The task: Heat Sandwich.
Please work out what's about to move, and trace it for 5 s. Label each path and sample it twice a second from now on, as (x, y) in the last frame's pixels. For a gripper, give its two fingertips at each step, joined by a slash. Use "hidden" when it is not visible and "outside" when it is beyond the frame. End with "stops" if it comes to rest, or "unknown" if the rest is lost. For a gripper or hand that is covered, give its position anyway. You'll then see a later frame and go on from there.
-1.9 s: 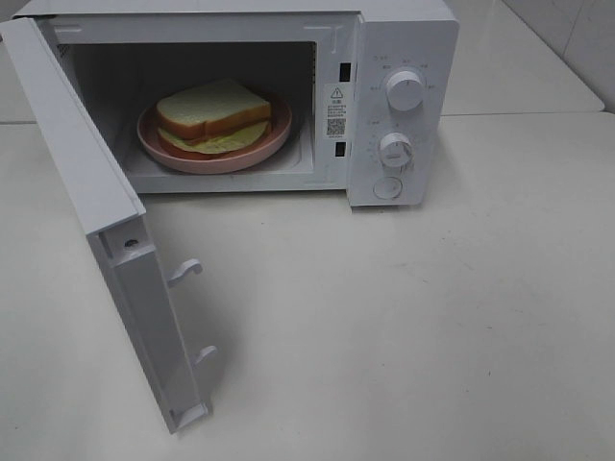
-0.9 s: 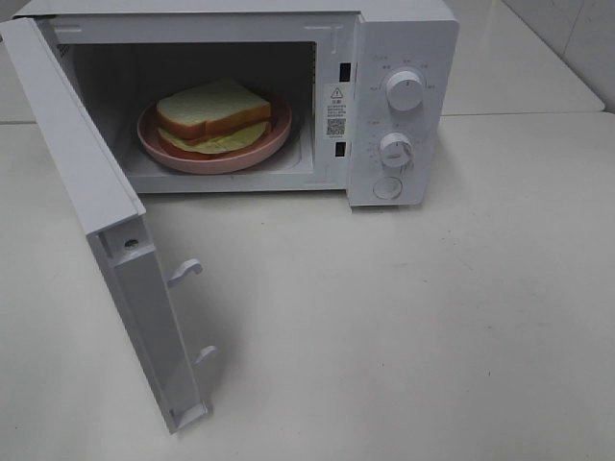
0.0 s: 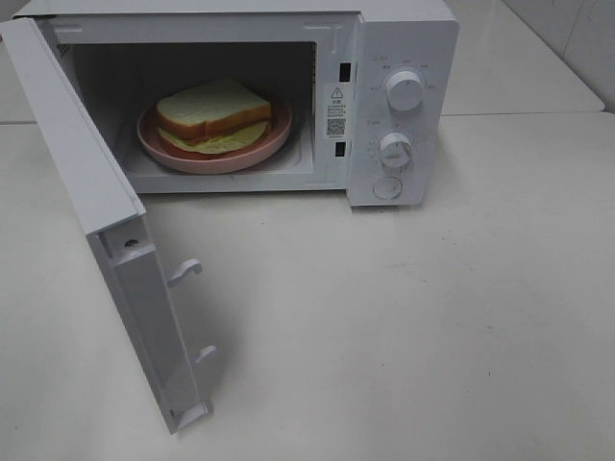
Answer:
white microwave door: (104, 217) (104, 217) (104, 217) (104, 217) (104, 217) (109, 215) (147, 183) (185, 150) (198, 128) (196, 119) (196, 116)
left gripper: outside outside outside outside (0, 151)/(2, 158) (47, 146)/(50, 156) (89, 122)/(92, 132) (130, 99)/(134, 108) (188, 90)/(192, 99) (254, 95)/(259, 101) (294, 95)/(299, 100)

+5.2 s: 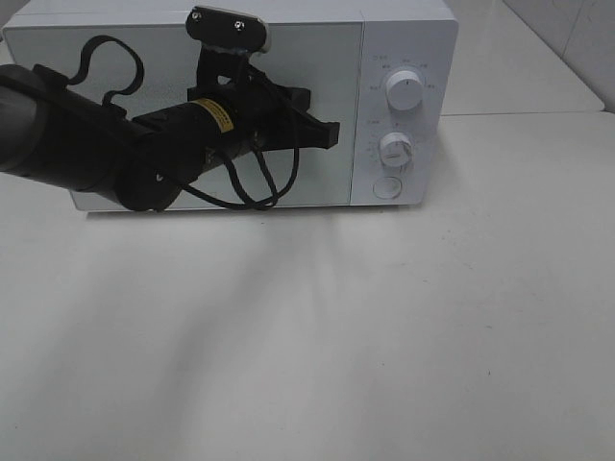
left gripper: (304, 93)/(308, 99) (265, 109)/(271, 115) (242, 197)/(250, 204) (183, 247)/(188, 257) (72, 249)/(68, 263) outside outside outside outside outside outside

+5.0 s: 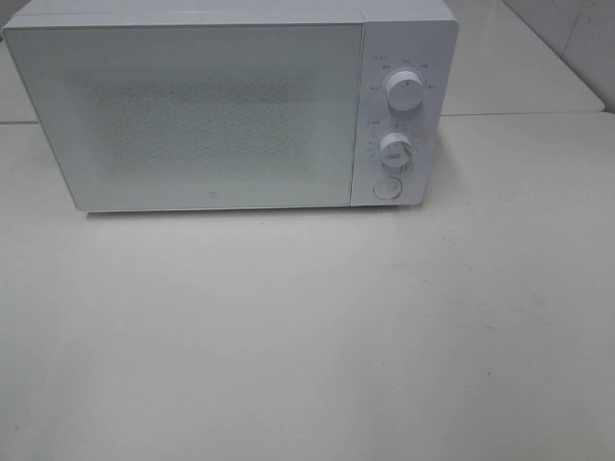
right gripper: outside outside outside outside outside (569, 133)/(574, 120) (547, 163)/(554, 151) (488, 179)/(496, 171) (430, 186)/(438, 181) (381, 164)/(395, 160) (362, 156)/(402, 155)

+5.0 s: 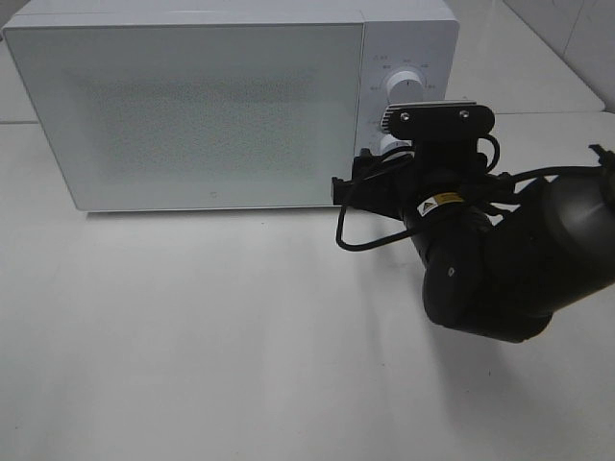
right gripper: (362, 156)/(402, 155) (369, 144)/(417, 144) (370, 149)/(414, 149) (383, 150)/(408, 151) (383, 146)/(408, 154) (386, 143)/(404, 156) (392, 141)/(399, 159) (397, 138)/(393, 162) (397, 137)/(393, 162) (395, 137)/(395, 162) (385, 122)/(393, 175)

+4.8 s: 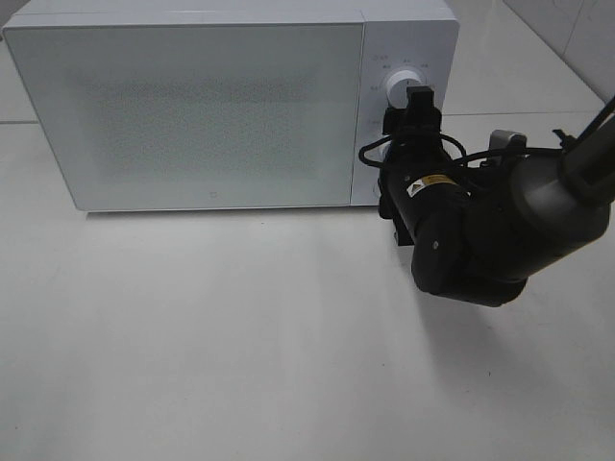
right gripper: (392, 117)/(396, 171) (374, 130)/(388, 180) (360, 178)/(375, 202) (360, 251)/(366, 238) (413, 296)/(410, 282) (530, 320)/(526, 309) (600, 335)/(596, 326) outside outside outside outside

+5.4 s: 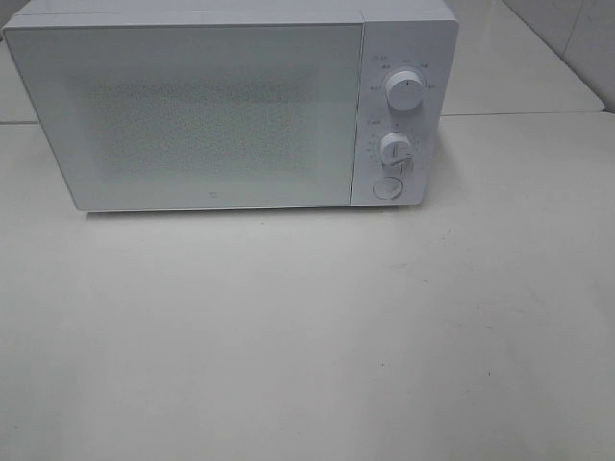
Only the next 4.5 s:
right gripper: outside outside outside (559, 105)/(566, 92) (518, 135)/(525, 125) (463, 163)/(471, 155) (388, 185)/(396, 180) (370, 191)/(378, 188) (387, 176)/(395, 181) (398, 185)/(400, 194)

